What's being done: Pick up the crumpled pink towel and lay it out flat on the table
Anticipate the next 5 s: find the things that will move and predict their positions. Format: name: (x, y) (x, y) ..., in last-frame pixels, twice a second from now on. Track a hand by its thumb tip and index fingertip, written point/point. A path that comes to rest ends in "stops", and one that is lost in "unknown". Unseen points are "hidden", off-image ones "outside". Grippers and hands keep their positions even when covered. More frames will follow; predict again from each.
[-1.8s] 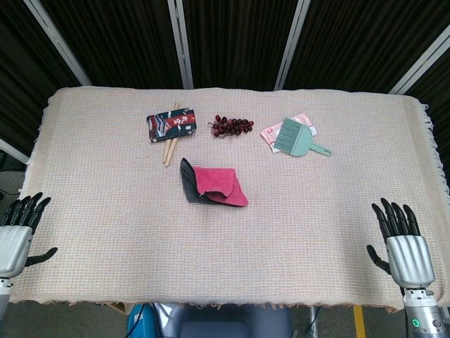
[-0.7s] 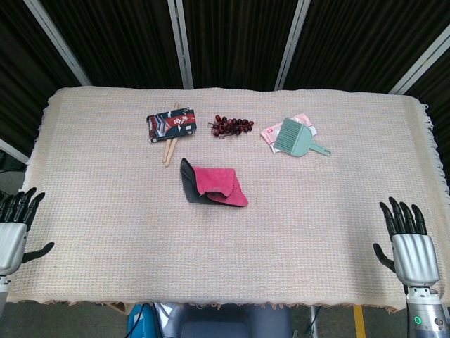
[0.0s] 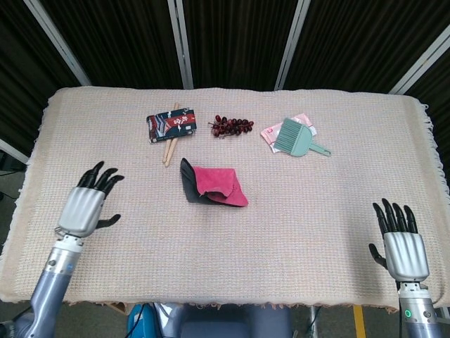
pink and grey towel: (212, 185) (212, 185) (212, 185) (212, 185) (212, 185) (213, 184) (236, 175) (266, 155) (268, 145) (268, 162) (272, 175)
left robot hand: (120, 215)/(124, 177) (186, 204)/(190, 175) (213, 201)/(217, 180) (217, 195)/(219, 182) (214, 195)/(216, 185) (231, 185)/(227, 175) (269, 151)/(269, 141) (287, 122)/(289, 107) (291, 115)/(295, 96) (289, 133)/(293, 114) (292, 145)/(297, 127)
right robot hand: (370, 244)/(373, 204) (373, 244)/(379, 203) (376, 242)/(385, 201) (375, 242)/(383, 201) (373, 242)/(381, 201) (371, 242)/(379, 201) (364, 239)/(372, 198) (360, 232)/(369, 191) (352, 228)/(361, 186) (335, 225)/(344, 182) (315, 221)/(325, 179)

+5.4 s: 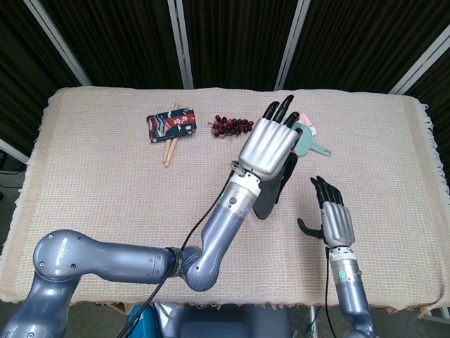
pink and grey towel: (274, 177) (270, 178) (266, 178) (262, 177) (258, 175) (250, 172) (245, 169) (245, 166) (247, 169) (239, 163) (237, 157)
left robot hand: (295, 149)/(301, 132) (289, 147)/(295, 132) (282, 146)/(287, 133) (277, 145)/(282, 132) (268, 144)/(272, 132) (247, 139)/(250, 131) (237, 136)/(242, 128) (245, 133)/(251, 127) (248, 137)/(254, 129) (246, 132)/(252, 124) (258, 136)/(267, 125)
right robot hand: (298, 219)/(311, 178) (283, 210)/(297, 171) (275, 203)/(291, 164) (275, 197)/(290, 162) (279, 188)/(288, 166) (293, 176)/(292, 170) (294, 179)/(292, 173) (284, 188)/(284, 170) (280, 192)/(283, 166) (283, 192)/(286, 165) (284, 192)/(289, 165)

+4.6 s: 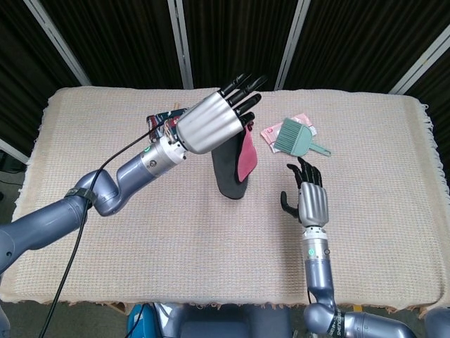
pink and grey towel: (233, 158) (238, 156) (259, 184) (253, 182) (250, 181) (264, 183) (268, 184) (267, 184) (264, 184) (262, 181) (261, 179)
left robot hand: (245, 127)/(252, 118) (261, 138)/(271, 127) (251, 150)/(258, 143) (262, 153)/(270, 144) (276, 156)/(285, 145) (297, 159)/(309, 146) (302, 160)/(314, 147) (302, 162)/(314, 149) (298, 161)/(309, 149) (291, 156)/(301, 144) (283, 151)/(293, 139)
right robot hand: (283, 192)/(287, 165) (285, 192)/(289, 165) (290, 192)/(294, 166) (283, 197)/(288, 169) (276, 203)/(284, 173) (270, 208)/(282, 179) (263, 213)/(277, 185) (259, 212)/(276, 185) (262, 207)/(280, 179) (272, 199)/(284, 177) (283, 196)/(288, 183)

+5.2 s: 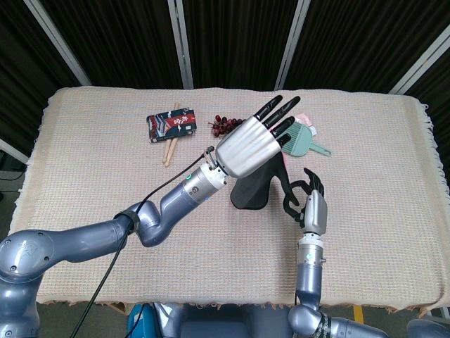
pink and grey towel: (261, 178) (262, 178) (260, 175) (258, 166) (255, 153) (253, 166) (248, 195) (243, 209) (242, 221) (242, 228) (243, 228)
left robot hand: (281, 150)/(290, 137) (279, 150)/(288, 137) (257, 146)/(265, 136) (222, 141)/(229, 132) (208, 140)/(213, 132) (200, 156)/(203, 149) (190, 205)/(192, 198) (186, 237)/(187, 231) (176, 260)/(186, 231) (155, 259)/(164, 221) (102, 259)/(103, 216)
right robot hand: (287, 196)/(290, 187) (287, 201)/(292, 190) (293, 196)/(298, 182) (298, 174)/(301, 158) (296, 154)/(298, 138) (297, 169)/(297, 154) (297, 207)/(295, 193) (296, 230)/(292, 220) (287, 257)/(290, 220) (297, 263)/(300, 219) (330, 260)/(334, 217)

